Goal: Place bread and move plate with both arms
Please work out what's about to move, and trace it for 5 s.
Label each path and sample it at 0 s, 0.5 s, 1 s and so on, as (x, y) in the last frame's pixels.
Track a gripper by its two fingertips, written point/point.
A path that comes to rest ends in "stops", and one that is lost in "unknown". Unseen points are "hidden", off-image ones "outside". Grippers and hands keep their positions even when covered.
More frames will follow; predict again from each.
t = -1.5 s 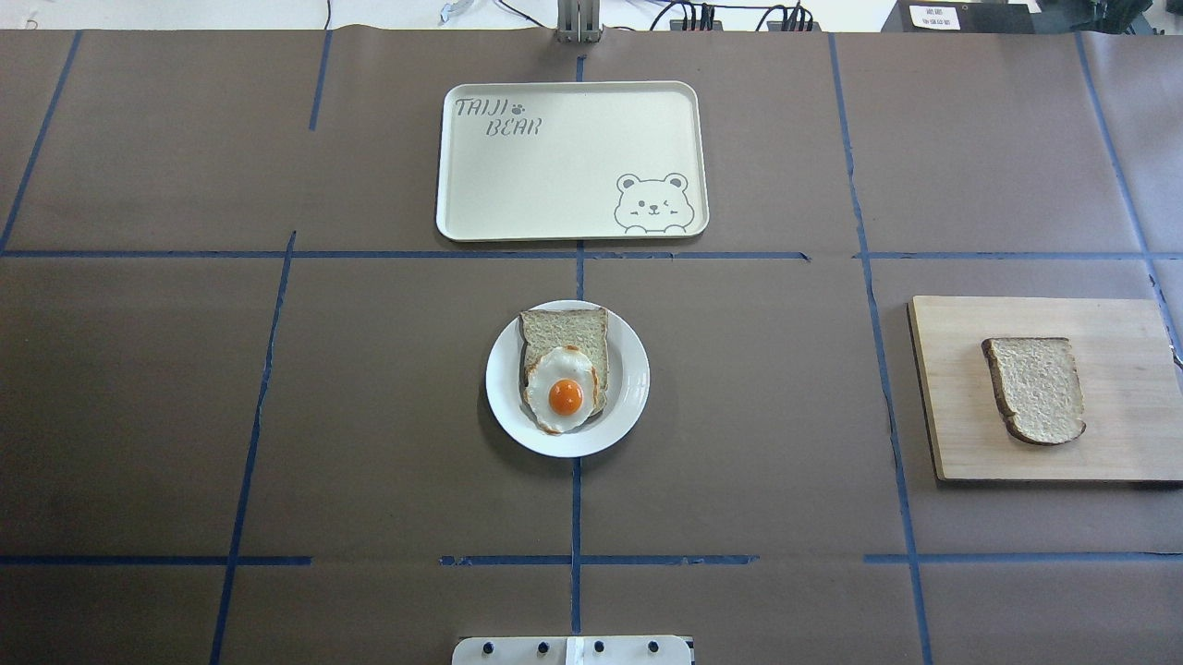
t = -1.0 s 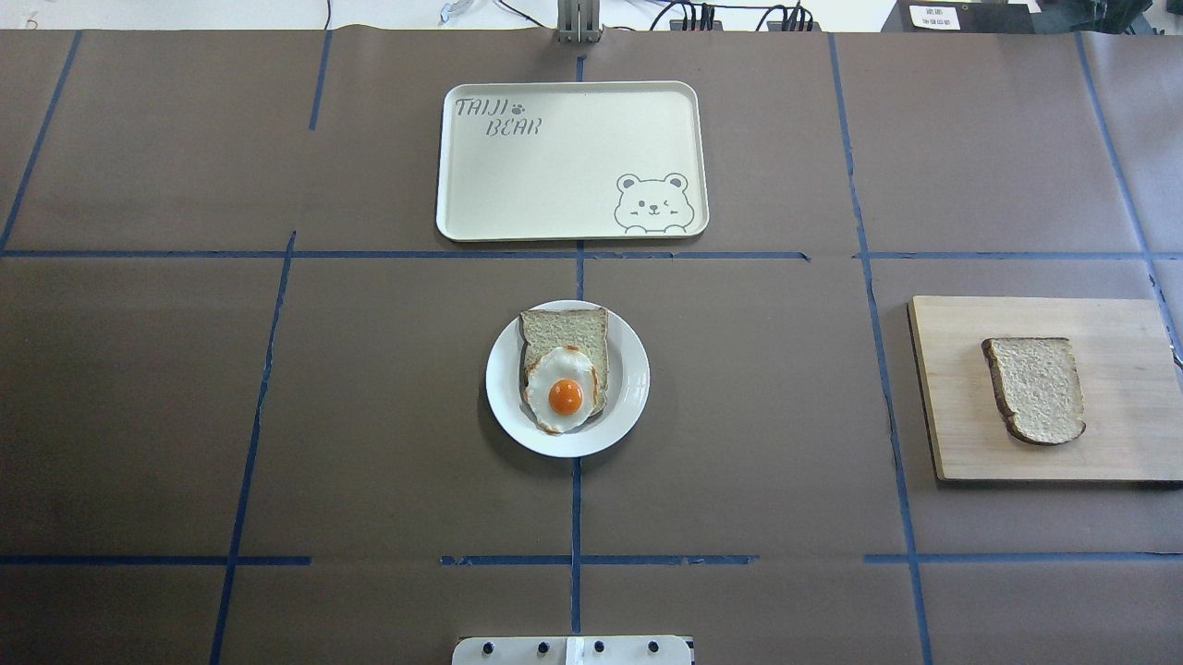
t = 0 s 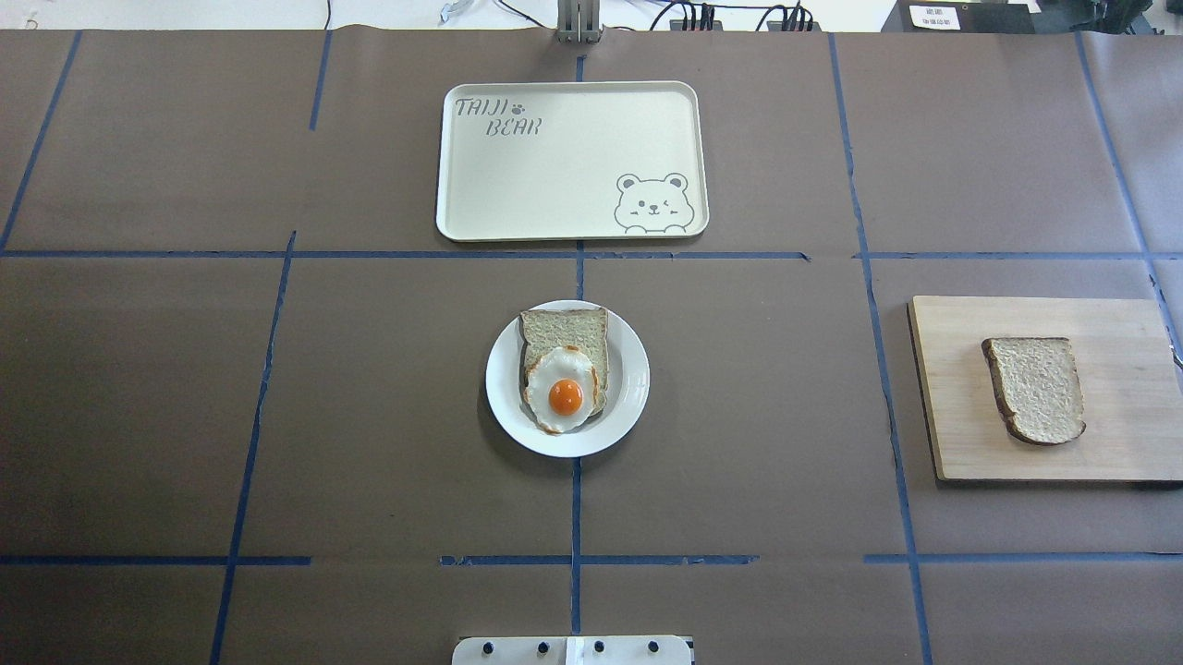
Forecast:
robot's right gripper: outside outside outside outside (1145, 344)/outside (1074, 364)/(1139, 374) (1051, 375)/(1115, 382) (1058, 383)/(1120, 391) (1060, 384)/(1108, 391) (1058, 387)/(1103, 393) (1051, 394)/(1098, 400)

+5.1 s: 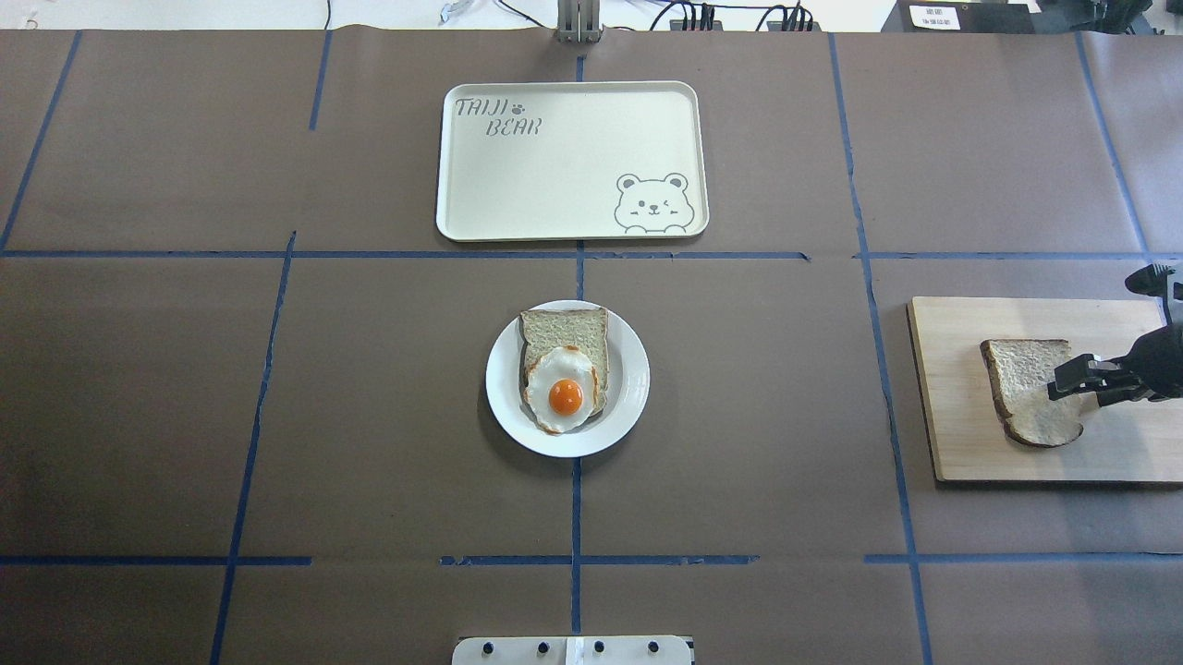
loose bread slice: (1033, 392) (1034, 390) (1032, 388) (1022, 376) (945, 314) (815, 266) (664, 308) (584, 350) (564, 371) stops
robot's right gripper: (1051, 395)/(1097, 400) (1053, 394)/(1083, 398) (1061, 391)/(1070, 392) (1059, 378)/(1063, 378) (995, 310)/(998, 311) (844, 262)/(848, 263) (688, 314)/(691, 315) (607, 350)/(610, 351) (597, 373)/(600, 374) (599, 378)/(604, 378) (596, 336)/(645, 345)

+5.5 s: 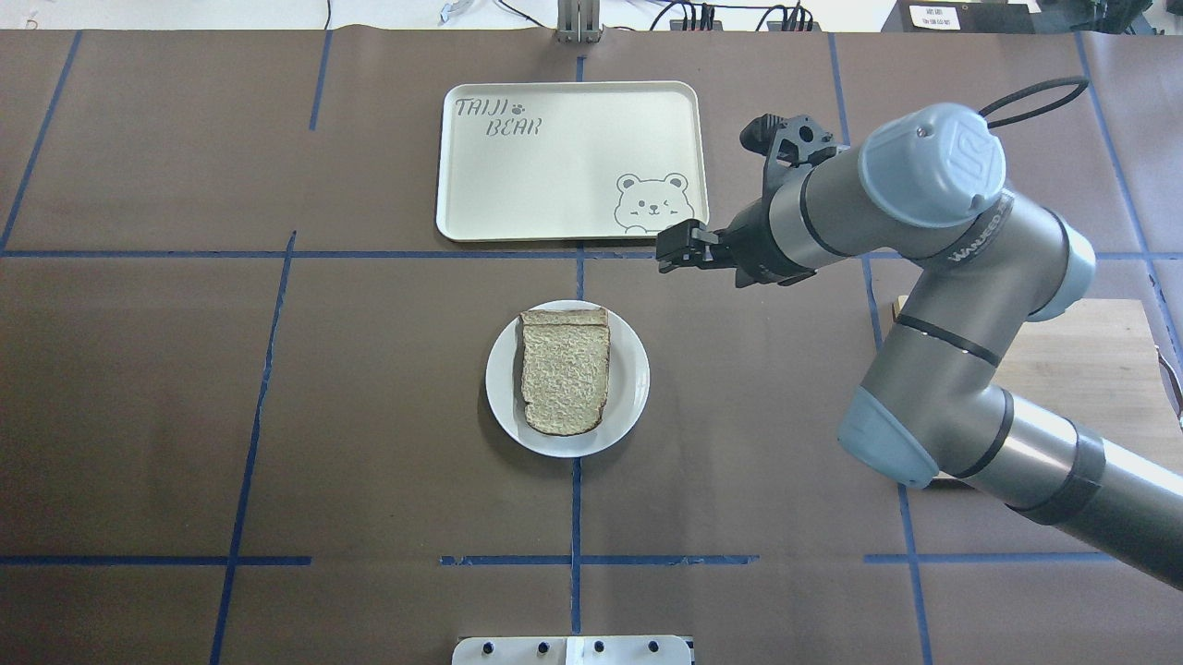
loose bread slice: (564, 379) (564, 379) (564, 379) (564, 379) (564, 379) (564, 379) (564, 379) (564, 379) (566, 378) (573, 376) (587, 362)
robot's left gripper: outside (90, 235)/(148, 223) (220, 264)/(269, 241) (347, 321)/(388, 293) (442, 374)/(472, 352) (479, 397)/(502, 382) (491, 398)/(514, 384) (501, 398)/(522, 385) (507, 404)/(523, 395) (519, 401)/(526, 397) (532, 393)/(535, 391)
robot's right gripper: (663, 268)/(733, 281) (779, 256)/(855, 251) (935, 247)/(1006, 232) (1074, 248)/(1141, 236) (1125, 244)/outside (1142, 240)/outside (1167, 240)/outside (1178, 239)/outside outside outside outside

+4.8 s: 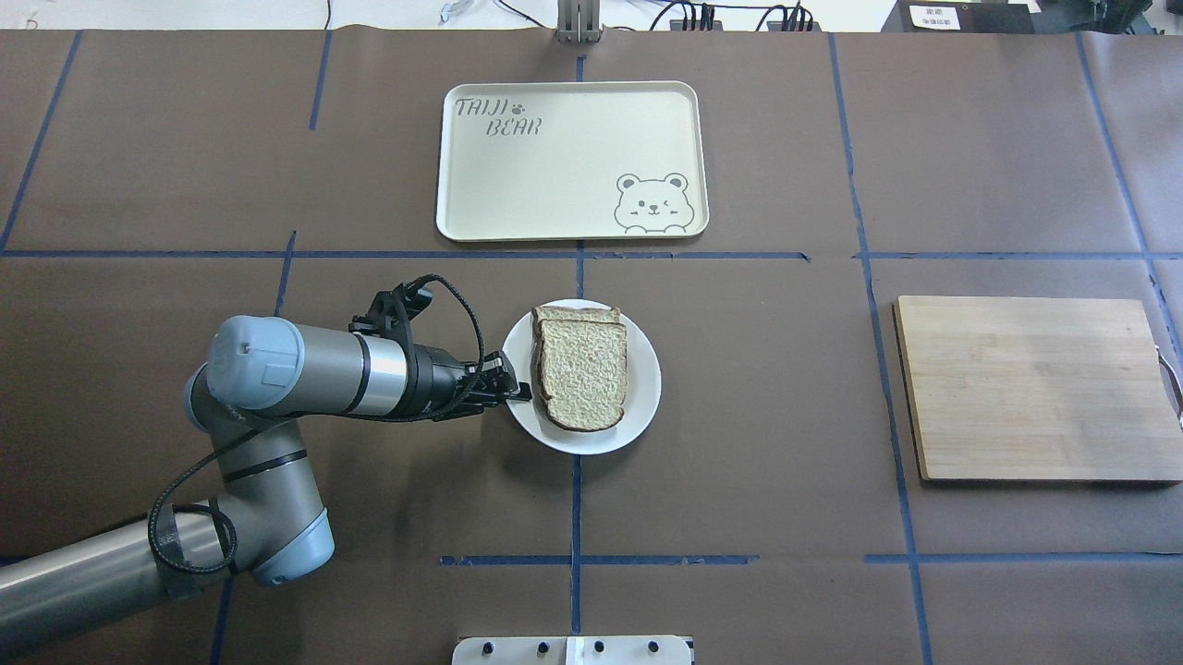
loose bread slice: (582, 375) (597, 337) (606, 247) (590, 188) (568, 137) (562, 125) (560, 134) stops
white round plate: (580, 377) (594, 343) (604, 259) (589, 200) (567, 149) (558, 138) (553, 147) stops
sandwich base bread slice: (577, 360) (588, 328) (594, 241) (577, 185) (555, 138) (547, 129) (543, 138) stops
robot's left gripper: (527, 397)/(532, 394) (543, 368)/(545, 366) (563, 293)/(564, 290) (560, 225)/(562, 222) (541, 167)/(542, 164) (537, 173)/(538, 169) (518, 202)/(534, 154) (442, 174)/(473, 118) (249, 131)/(297, 87) (19, 109)/(82, 92) outside

